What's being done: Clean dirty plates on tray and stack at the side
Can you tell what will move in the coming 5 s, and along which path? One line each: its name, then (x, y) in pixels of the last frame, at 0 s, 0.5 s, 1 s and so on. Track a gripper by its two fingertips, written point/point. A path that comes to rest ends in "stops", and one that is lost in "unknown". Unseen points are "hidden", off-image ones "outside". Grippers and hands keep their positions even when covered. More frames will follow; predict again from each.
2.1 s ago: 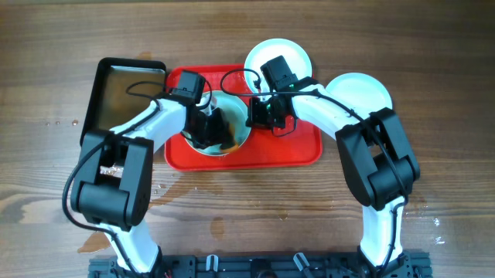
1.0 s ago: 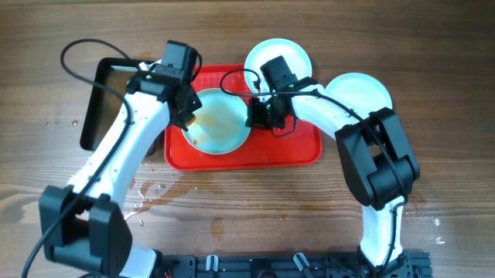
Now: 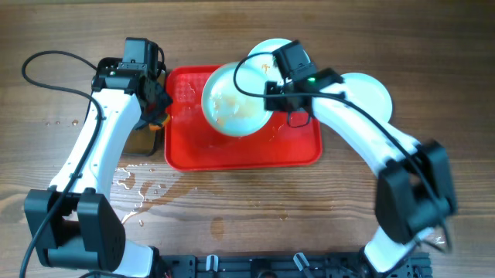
pale blue plate with brown smear: (237, 100) (249, 86) (243, 82) (235, 93) (230, 108) (232, 110) (233, 110) (232, 111) (232, 112) stops
orange and green sponge: (158, 122) (162, 121) (165, 121) (176, 114) (206, 116) (224, 126) (224, 125) (227, 127) hidden hidden hidden
robot's left gripper: (151, 111)/(151, 111) (156, 110)/(156, 110) (159, 112)/(159, 112) (169, 107)/(169, 107) (211, 103)/(211, 103) (221, 117)/(222, 117) (213, 115)/(213, 115) (231, 119)/(231, 119) (216, 119)/(216, 119) (199, 111)/(199, 111) (179, 85)/(179, 85)
robot's right gripper: (273, 100)/(273, 100) (287, 84)/(287, 84) (280, 82)/(280, 82) (261, 97)/(261, 96) (263, 102)/(263, 102) stops

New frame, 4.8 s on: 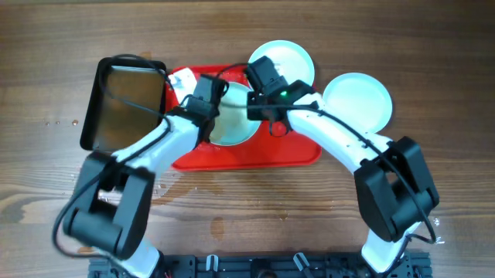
pale blue plate with brown smear: (230, 114) (227, 114) (223, 114) (225, 114) (233, 114) (241, 114) (225, 127) (225, 127) (222, 128) (228, 110) (239, 91)
robot's left gripper: (192, 102)/(192, 102) (172, 84)/(172, 84) (161, 104)/(161, 103) (162, 106)/(162, 106) (156, 107)/(156, 107) stops
robot's right gripper: (262, 106)/(262, 106) (251, 111)/(263, 112) (251, 113)/(258, 115) (255, 117)/(255, 117) (276, 79)/(276, 79) (282, 85)/(296, 85) (267, 111)/(279, 114) (256, 117)/(270, 120) (243, 125)/(254, 127) (248, 126)/(248, 126) (279, 80)/(279, 80)

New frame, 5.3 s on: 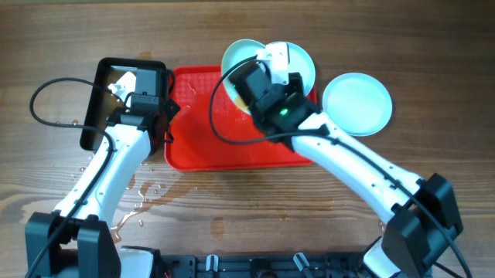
pale blue plate with brown smear: (250, 77) (255, 70) (260, 63) (292, 74) (330, 88) (355, 99) (357, 103) stops
pale blue plate with sauce streak: (282, 73) (282, 73) (282, 73) (282, 73) (282, 73) (282, 73) (282, 73) (280, 81) (273, 101) (265, 108) (254, 113)
robot's right gripper: (286, 76)/(286, 76) (290, 72)/(290, 72) (293, 71)/(294, 71) (348, 70)/(348, 70) (391, 99)/(391, 100) (372, 96)/(384, 103) (302, 70)/(318, 75) (286, 92)/(299, 97) (254, 125)/(268, 128) (249, 113)/(262, 114) (284, 92)/(299, 96)

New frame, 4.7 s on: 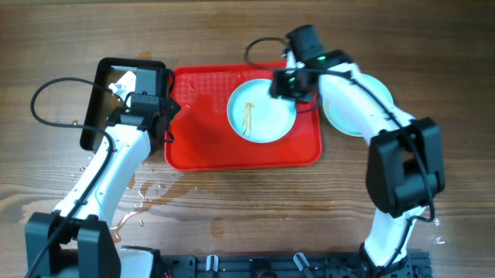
pale blue plate with sauce streak: (261, 110) (249, 114) (236, 118) (228, 121) stops
orange and green sponge: hidden hidden hidden (202, 116) (213, 125) (227, 122) (224, 127) (220, 132) (217, 137) (220, 123) (229, 128)
robot's left gripper: (158, 108)/(158, 108) (175, 102)/(175, 102) (192, 107)/(192, 107) (197, 104)/(197, 104) (214, 123)/(214, 123) (229, 120)/(229, 120) (215, 113)/(216, 113) (225, 128)/(225, 128) (211, 127)/(211, 127) (222, 120)/(222, 120) (220, 124)/(220, 124)
robot's right gripper: (271, 92)/(286, 95) (278, 104)/(292, 108) (267, 116)/(267, 116) (260, 120)/(260, 120) stops

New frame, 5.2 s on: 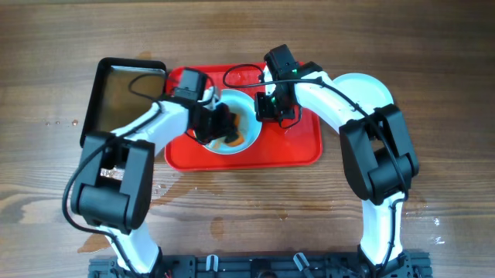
orange and green sponge: (233, 130) (220, 128) (224, 132) (234, 136) (235, 136) (234, 135) (233, 130) (234, 130) (234, 136) (228, 140) (219, 142)
robot's left gripper: (235, 129)/(235, 129) (220, 120)/(220, 120) (213, 123)/(213, 123) (236, 137)/(236, 137) (205, 122)/(205, 122) (236, 134)/(236, 134) (212, 126)/(212, 126) (229, 118)/(229, 118) (214, 131)/(214, 131) (238, 127)/(238, 127) (209, 139)/(209, 139)

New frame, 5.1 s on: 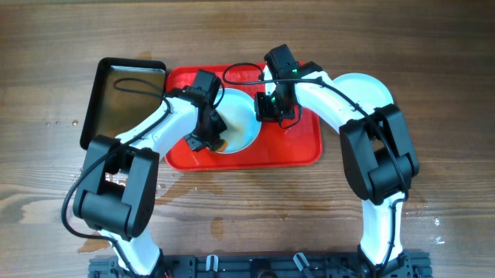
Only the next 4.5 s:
orange and green sponge: (217, 142) (238, 133) (214, 126) (214, 136) (222, 143) (233, 144) (241, 149) (240, 149) (234, 146) (204, 114)
robot's left gripper: (214, 142)/(214, 142) (238, 131)/(239, 131) (205, 124)/(205, 124) (206, 134)/(206, 134) (221, 140)/(221, 140) (236, 149)/(236, 148) (242, 153)/(242, 152) (249, 157)/(249, 157) (238, 149)/(238, 149) (206, 113)/(206, 113)

